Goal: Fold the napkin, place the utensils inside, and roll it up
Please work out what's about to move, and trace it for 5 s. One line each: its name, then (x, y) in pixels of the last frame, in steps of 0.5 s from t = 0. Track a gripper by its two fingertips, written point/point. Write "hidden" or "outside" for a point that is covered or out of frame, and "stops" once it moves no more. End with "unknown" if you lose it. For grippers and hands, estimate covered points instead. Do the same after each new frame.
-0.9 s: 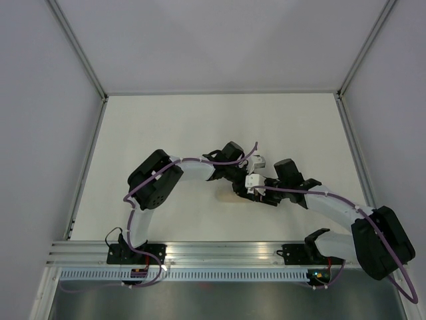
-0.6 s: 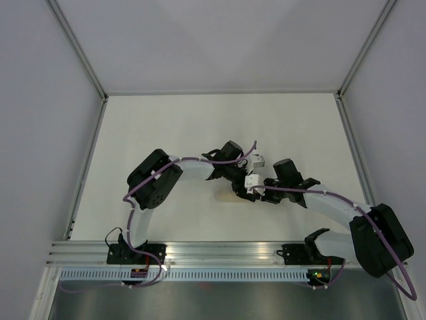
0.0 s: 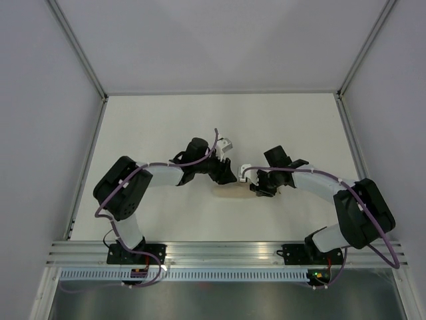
rolled beige napkin: (246, 191) (247, 188) (247, 187) (247, 187) (247, 187) (247, 187) (247, 186) (251, 182) (255, 176) (257, 170) (257, 166)
robot's left gripper: (231, 173)/(237, 180) (220, 159)/(230, 167) (230, 167)/(240, 181) (239, 173)/(245, 193) (247, 177)/(249, 194) (249, 184)/(249, 191) (248, 184)/(250, 191) (253, 180)/(258, 185) (256, 173)/(264, 176) (257, 167)/(267, 168) (255, 164)/(268, 162)
robot's right gripper: (257, 194)/(257, 189) (255, 191)/(255, 187) (254, 190)/(254, 187) (255, 189)/(255, 186) (255, 189)/(255, 186) (255, 190)/(255, 185) (263, 160)/(268, 153) (275, 167)/(282, 161) (278, 170)/(284, 166) (272, 166)/(277, 163) (267, 159)/(272, 156)

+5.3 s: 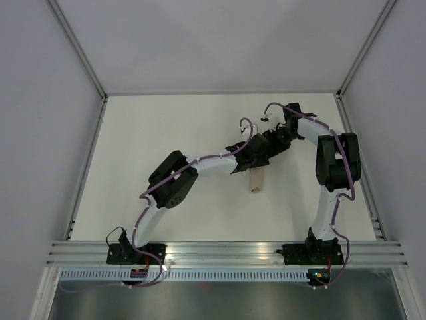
robot's left gripper: (254, 162)/(266, 160) (256, 160)/(262, 158) (256, 159)/(261, 158) (256, 159)/(261, 157) (255, 158)/(260, 156) (255, 158)/(260, 156) (255, 158)/(261, 156) (252, 160)/(262, 157) (244, 161)/(254, 160) (241, 164)/(251, 163) (241, 164)/(251, 163)
robot's right gripper: (267, 157)/(272, 154) (266, 156)/(272, 153) (265, 156)/(270, 153) (262, 153)/(270, 151) (259, 151)/(266, 150) (255, 148)/(261, 147) (256, 148)/(261, 147) (256, 148)/(260, 147) (257, 147)/(260, 147) (256, 147)/(263, 146) (253, 140)/(261, 137)

